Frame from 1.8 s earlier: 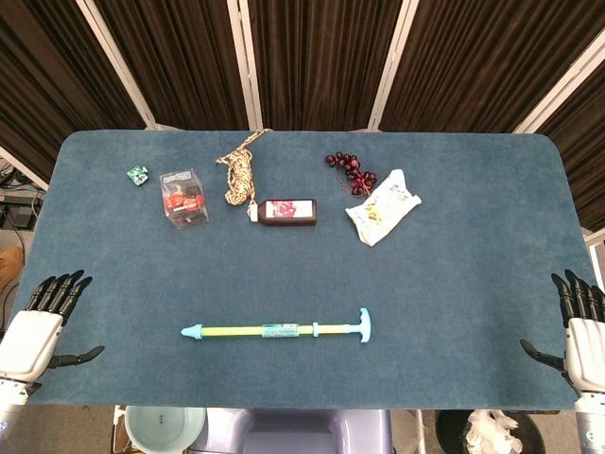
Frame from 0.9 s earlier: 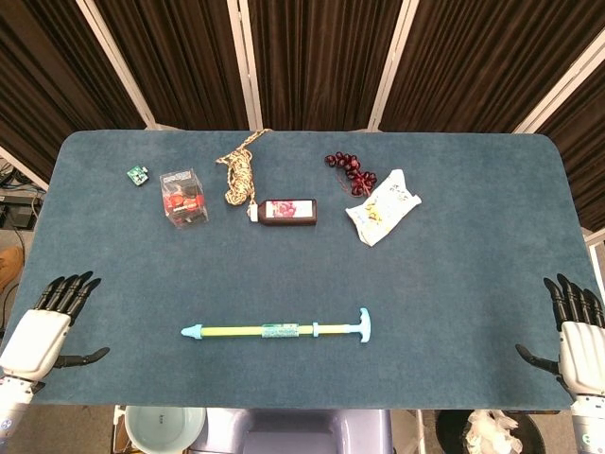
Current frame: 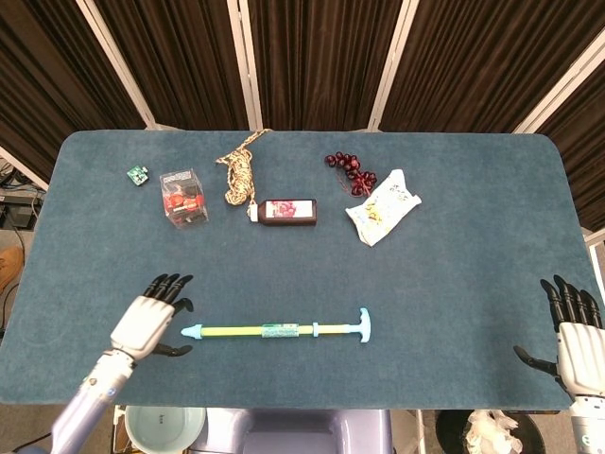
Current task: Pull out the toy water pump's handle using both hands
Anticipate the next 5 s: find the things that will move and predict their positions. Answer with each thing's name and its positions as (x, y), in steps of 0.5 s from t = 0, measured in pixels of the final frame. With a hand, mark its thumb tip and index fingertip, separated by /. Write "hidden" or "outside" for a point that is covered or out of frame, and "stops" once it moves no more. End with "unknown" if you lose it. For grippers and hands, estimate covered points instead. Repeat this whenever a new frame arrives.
blue and yellow toy water pump: (277, 330) (277, 330) (277, 330) (275, 316) (279, 309) (295, 306) (312, 298) (325, 297) (334, 302) (341, 307) (343, 308)
left robot hand: (192, 347)/(192, 310) (219, 344)/(216, 314) (225, 343)/(222, 318) (227, 342)/(220, 321) (233, 338)/(225, 321) (248, 327)/(240, 310) (264, 317)/(254, 300) (274, 314)/(263, 297) (282, 319)/(271, 301) (288, 323)/(278, 305) (291, 325)/(281, 307)
right robot hand: (514, 346)/(541, 279) (512, 346)/(539, 279) (511, 346)/(538, 279) (511, 346)/(538, 279) (511, 346)/(538, 279) (504, 345)/(527, 283) (475, 334)/(488, 289) (430, 313)/(438, 287) (411, 303)/(418, 284) (404, 303)/(410, 286) (401, 306)/(407, 292)

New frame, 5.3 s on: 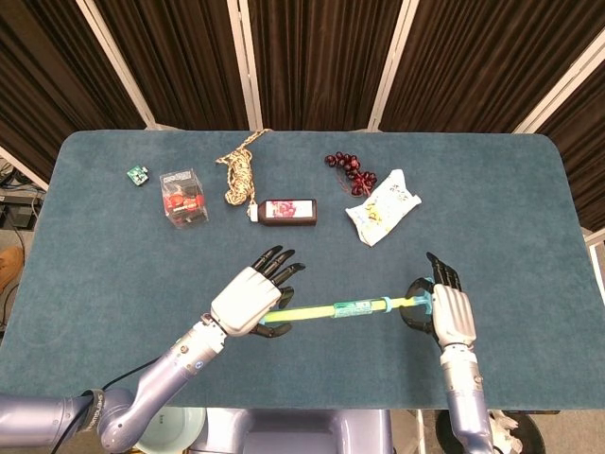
blue and yellow toy water pump: (343, 309) (344, 306) (345, 305) (346, 303) (349, 301) (352, 301) (355, 302) stops
left robot hand: (291, 325)/(282, 307) (293, 323)/(284, 305) (295, 320)/(285, 303) (296, 319)/(286, 302) (300, 318)/(289, 299) (303, 316)/(292, 298) (305, 316)/(295, 298) (302, 313)/(292, 295) (285, 309)/(274, 291) (262, 314)/(251, 296) (244, 322)/(232, 304)
right robot hand: (401, 308)/(406, 297) (403, 304)/(409, 290) (406, 302)/(413, 288) (409, 301)/(416, 287) (414, 300)/(421, 278) (414, 302)/(419, 280) (415, 304)/(419, 288) (423, 303)/(430, 289) (443, 300)/(455, 286) (465, 299)/(479, 285) (487, 299)/(502, 284)

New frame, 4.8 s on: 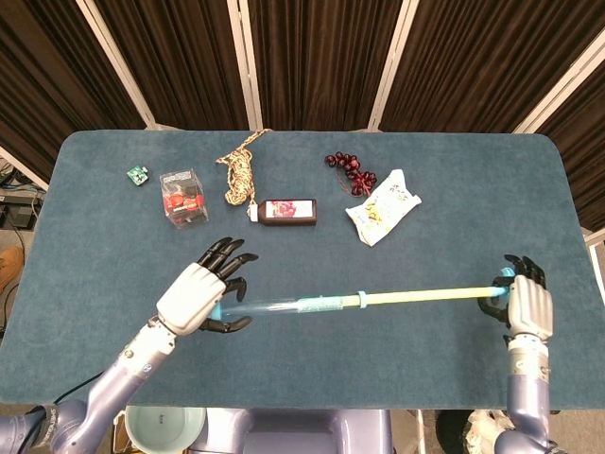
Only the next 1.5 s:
blue and yellow toy water pump: (358, 300) (360, 301) (366, 305) (386, 317)
left robot hand: (251, 319)/(239, 301) (235, 324)/(223, 307) (227, 326)/(220, 299) (218, 334)/(230, 267)
right robot hand: (478, 299)/(493, 284) (496, 300)/(512, 285) (496, 303)/(514, 283) (493, 309)/(522, 263)

